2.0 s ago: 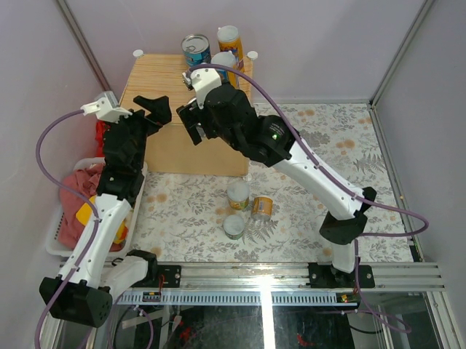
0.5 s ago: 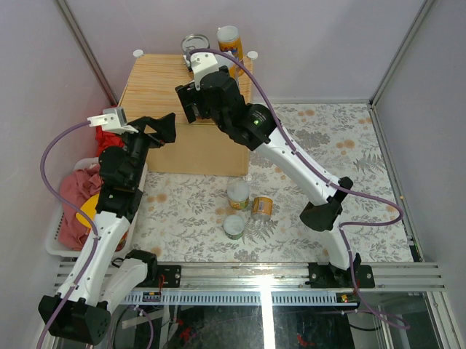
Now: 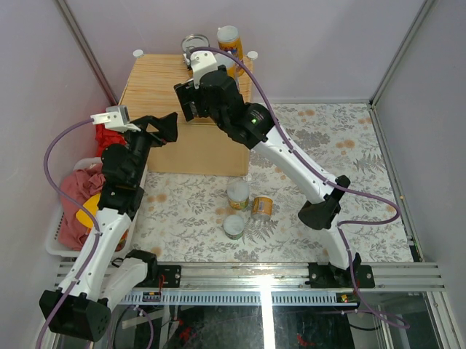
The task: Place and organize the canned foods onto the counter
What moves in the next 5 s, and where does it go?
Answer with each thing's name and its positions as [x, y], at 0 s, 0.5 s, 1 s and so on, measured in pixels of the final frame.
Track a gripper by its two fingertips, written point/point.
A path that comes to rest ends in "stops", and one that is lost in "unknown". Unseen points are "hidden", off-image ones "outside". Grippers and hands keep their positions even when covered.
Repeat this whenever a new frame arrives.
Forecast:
dark blue can: [192, 100] [192, 98] [191, 95] [189, 92] stops
robot's left gripper: [150, 115]/[175, 111] [151, 114]/[176, 111] [152, 114]/[176, 111] [152, 113]/[177, 110] [153, 113]/[178, 110] [162, 119]/[186, 120] [189, 156]/[210, 163] [212, 189]/[235, 197] [220, 196]/[242, 204] [224, 194]/[246, 202] [224, 192]/[246, 200]
robot's right gripper: [185, 101]/[211, 89] [185, 100]/[212, 88] [182, 98]/[210, 86] [177, 91]/[206, 79] [181, 92]/[211, 79] [230, 112]/[263, 103] [264, 152]/[295, 148] [278, 165]/[307, 167] [284, 163]/[312, 166] stops

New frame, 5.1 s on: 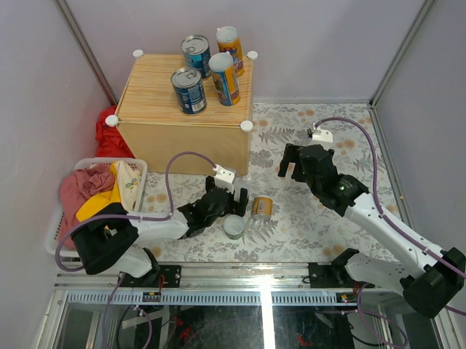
yellow-green can with pale lid: [238, 195] [238, 195] [231, 188] [216, 159] [186, 98] [154, 49] hidden hidden hidden hidden [159, 60]
robot's left gripper: [224, 191]/[247, 198] [230, 192]/[248, 198] [229, 189]/[246, 195] [204, 165]/[225, 166] [178, 101]/[203, 95] [130, 50]/[153, 37] [122, 66]/[141, 54] [136, 69]/[154, 60] [145, 63]/[163, 56] [143, 63]/[164, 54] [139, 57]/[162, 45]
robot's right gripper: [282, 163]/[308, 166] [281, 163]/[308, 166] [281, 163]/[308, 166] [281, 163]/[308, 166] [281, 163]/[308, 166] [278, 160]/[304, 163] [275, 157]/[301, 159] stops

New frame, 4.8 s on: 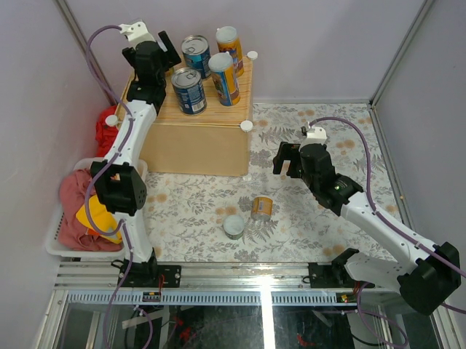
short green can with pale lid: [234, 227] [234, 227] [234, 227] [234, 227] [234, 227] [234, 227] [234, 227] [234, 227] [233, 226] [230, 218] [217, 177]
robot's left gripper: [140, 59]/[163, 48] [134, 38]/[159, 23] [190, 100]/[219, 100] [217, 187]/[240, 196] [216, 218]/[238, 228] [220, 227]/[243, 239] [222, 225]/[245, 236] [224, 224]/[246, 234] [231, 227]/[242, 231] [224, 223]/[238, 228] [209, 185]/[226, 186]
robot's right gripper: [275, 159]/[300, 160] [275, 159]/[300, 160] [280, 160]/[306, 162] [289, 156]/[315, 162] [289, 157]/[314, 163] [288, 157]/[313, 163] [287, 160]/[311, 166] stops

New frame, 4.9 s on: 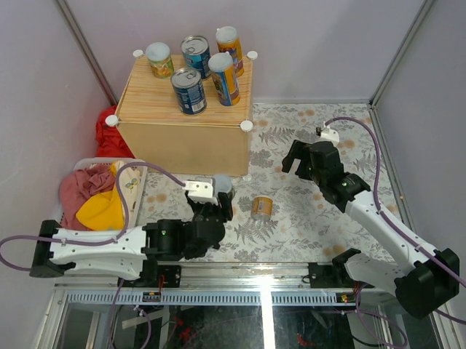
short green can with pale lid: [222, 188] [187, 106] [158, 18] hidden hidden hidden hidden hidden [153, 87] stops
robot's left gripper: [213, 191]/[229, 192] [179, 113]/[198, 110] [142, 30]/[164, 22] [106, 60]/[121, 50] [130, 95]/[144, 88] [133, 91]/[147, 84] [143, 88]/[158, 84] [143, 89]/[159, 85] [135, 89]/[160, 81] [131, 86]/[157, 76] [128, 78]/[155, 66]
robot's right gripper: [284, 161]/[308, 166] [282, 161]/[306, 166] [281, 163]/[305, 168] [280, 163]/[303, 168] [278, 163]/[302, 168] [277, 165]/[301, 170] [276, 165]/[300, 170] [276, 165]/[299, 170] [276, 165]/[299, 170] [272, 169]/[295, 173] [256, 190]/[279, 193]

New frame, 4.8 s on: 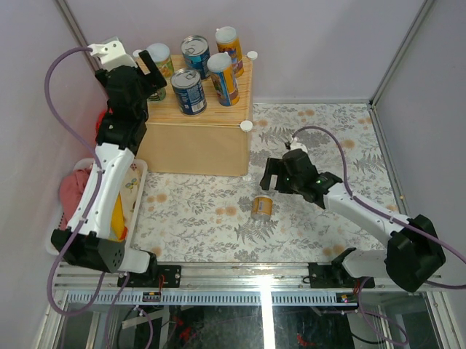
small orange can: [262, 208] [262, 208] [262, 208] [262, 208] [257, 198] [251, 188] [247, 179] [245, 173] [242, 171] [240, 168] [239, 167]
robot's left gripper: [125, 78]/[151, 66] [143, 91]/[172, 82] [163, 118]/[191, 113] [167, 127]/[195, 123] [169, 130]/[196, 125] [190, 131]/[215, 129] [220, 146]/[240, 145] [233, 159]/[248, 158] [235, 160]/[248, 159] stops
robot's right gripper: [261, 183]/[284, 186] [251, 198]/[275, 201] [251, 212]/[275, 213] [252, 213]/[273, 214] [253, 216]/[270, 214] [247, 209]/[261, 200] [241, 192]/[254, 179] [239, 187]/[251, 173] [236, 185]/[248, 170] [233, 183]/[246, 168] [232, 182]/[244, 168]

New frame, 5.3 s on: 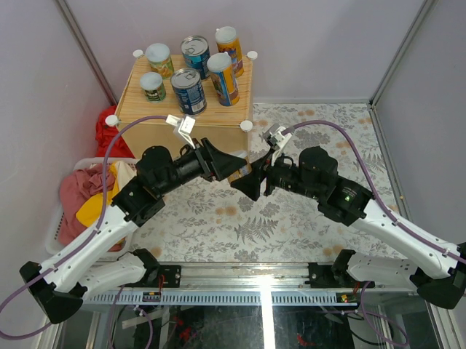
small orange can: [238, 167] [221, 155] [187, 122] [159, 96] hidden hidden hidden [149, 107] stops
robot's left gripper: [237, 160]/[247, 161] [219, 152]/[233, 154] [170, 107]/[191, 107] [131, 87]/[153, 81] [134, 95]/[154, 89] [135, 102]/[154, 97] [135, 101]/[154, 96] [133, 104]/[157, 96] [126, 103]/[152, 93] [133, 104]/[161, 97] [207, 169]/[229, 180]
robot's right gripper: [232, 182]/[244, 168] [237, 177]/[254, 160] [244, 173]/[265, 160] [248, 171]/[271, 158] [250, 173]/[273, 159] [251, 174]/[273, 161] [251, 174]/[273, 161] [250, 174]/[273, 161] [249, 175]/[272, 161] [274, 158]/[302, 153] [303, 160]/[333, 162]

